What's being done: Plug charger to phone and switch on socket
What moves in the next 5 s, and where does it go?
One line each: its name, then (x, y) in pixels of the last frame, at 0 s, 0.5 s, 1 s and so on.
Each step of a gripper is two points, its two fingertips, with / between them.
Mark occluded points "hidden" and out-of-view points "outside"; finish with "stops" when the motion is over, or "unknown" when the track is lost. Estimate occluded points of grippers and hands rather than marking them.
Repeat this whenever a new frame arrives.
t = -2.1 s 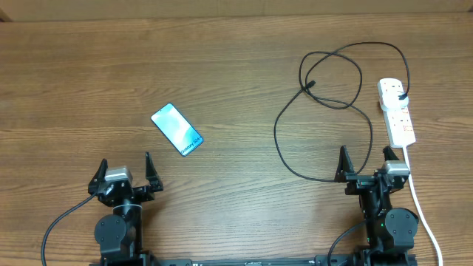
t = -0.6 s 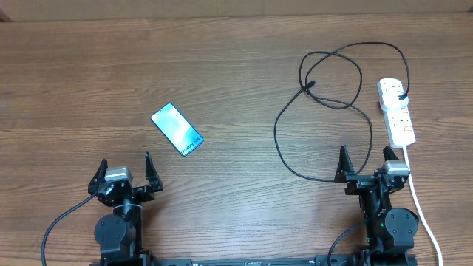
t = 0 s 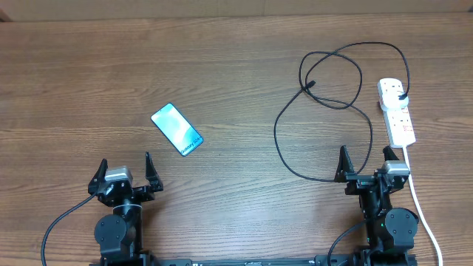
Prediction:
robot's left gripper: (106, 161)/(146, 154) (106, 161)/(146, 154) (103, 162)/(144, 154) (126, 149)/(165, 153) (115, 124)/(156, 124) (155, 98)/(198, 98) (175, 108)/(217, 106) (169, 132)/(199, 112) (163, 137)/(188, 115) (164, 137)/(189, 116) (164, 143)/(189, 121)

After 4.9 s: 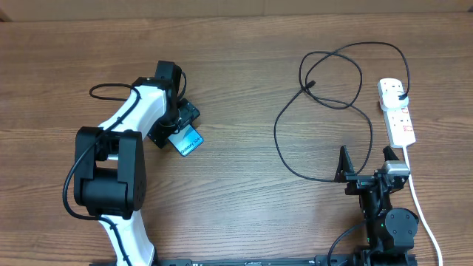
blue-screen smartphone: (177, 129) (175, 131) (177, 134) (183, 132) (193, 127) (203, 121) (213, 116) (220, 108) (220, 107) (220, 105) (221, 99)
robot's left gripper: (164, 142)/(188, 121) (166, 141)/(185, 125) (167, 141)/(185, 125) (170, 137)/(188, 121) (176, 125)/(198, 109) (192, 129)/(214, 112) (208, 125)/(227, 105) (213, 118)/(229, 96) (213, 117)/(228, 95) (214, 115)/(229, 93) (214, 110)/(228, 86)

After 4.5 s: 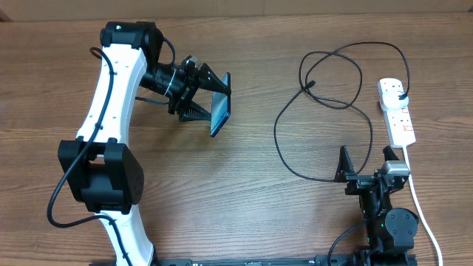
blue-screen smartphone: (220, 105) (221, 99) (221, 93) (222, 87) (222, 86) (222, 86) (221, 86) (221, 87) (224, 89) (226, 91) (278, 90)
robot's left gripper: (214, 115)/(229, 92) (214, 110)/(228, 86) (215, 101)/(228, 75) (215, 98)/(228, 73) (215, 97)/(228, 72) (215, 97)/(228, 72) (214, 97)/(227, 72) (214, 97)/(226, 73) (222, 100)/(236, 77) (221, 100)/(236, 76) (186, 81)/(197, 48)
robot's right gripper: (344, 148)/(385, 147) (344, 147)/(383, 147) (350, 142)/(363, 145) (340, 130)/(353, 127) (274, 111)/(289, 109) (230, 113)/(257, 107) (213, 104)/(245, 99) (208, 95)/(233, 92) (219, 88)/(236, 87) (229, 89)/(232, 89) (265, 92)/(265, 92)

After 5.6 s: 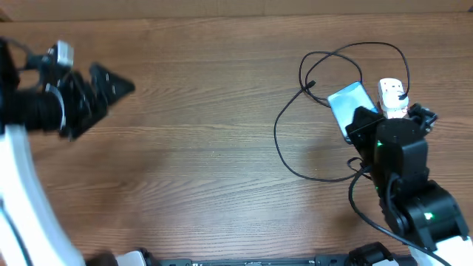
blue-screen smartphone: (355, 112) (289, 114) (255, 131) (233, 143) (234, 134) (232, 129) (224, 137) (213, 135) (201, 131) (198, 128) (208, 128)
robot's left gripper: (106, 114)/(131, 89) (100, 178)/(124, 146) (173, 154)/(167, 122) (213, 141)/(210, 112) (216, 143)/(213, 112) (218, 138)/(217, 120) (219, 136)/(218, 125) (216, 134)/(216, 133) (205, 133)/(205, 132) (196, 119)/(196, 119) (211, 116)/(211, 115)
robot's right gripper: (359, 113)/(359, 113) (298, 113)/(298, 113) (262, 129)/(262, 129) (240, 140)/(240, 140) (248, 127)/(248, 127) (231, 133)/(231, 133) (228, 137)/(228, 137) (226, 134)/(227, 141) (244, 133)/(259, 153) (267, 114)/(292, 128) (303, 95)/(320, 109)

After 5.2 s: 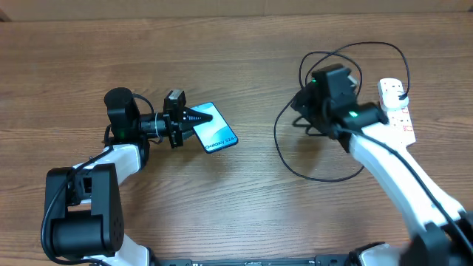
blue-screen smartphone: (211, 128) (211, 128) (212, 126) (212, 126) (212, 126) (212, 126) (212, 126) (212, 126) (213, 126) (209, 108) (209, 101)
black charger cable: (338, 103) (338, 103) (338, 103) (338, 103) (339, 110) (339, 116) (339, 116) (341, 114) (342, 112) (336, 118) (328, 123)
robot's left gripper: (211, 119)/(211, 118) (211, 120)/(211, 119) (211, 118)/(211, 118) (211, 117)/(211, 117) (211, 117)/(211, 116) (211, 117)/(211, 116) (211, 117)/(211, 116) (211, 117)/(211, 116) (211, 117)/(211, 117) (209, 98)/(209, 97) (210, 90)/(210, 90)
robot's right gripper: (297, 99)/(314, 112) (291, 88)/(304, 98) (294, 84)/(307, 93) (295, 90)/(299, 93) (294, 108)/(294, 108) (285, 131)/(295, 133) (287, 135)/(295, 136) (295, 135)/(295, 135) (287, 125)/(287, 125) (288, 149)/(288, 149) (245, 171)/(246, 170)

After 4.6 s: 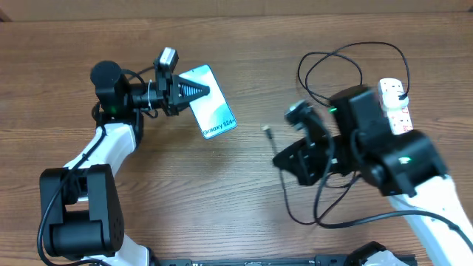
black charger cable: (334, 120) (327, 123) stops
robot's right gripper: (277, 161)/(277, 161) (243, 168)/(244, 168) (240, 164)/(240, 164) (238, 167)/(238, 167) (237, 167)/(237, 167) (236, 166)/(236, 166) (238, 163)/(238, 163) (235, 160)/(235, 160) (229, 162)/(239, 153) (226, 153)/(228, 151) (226, 143)/(226, 143)

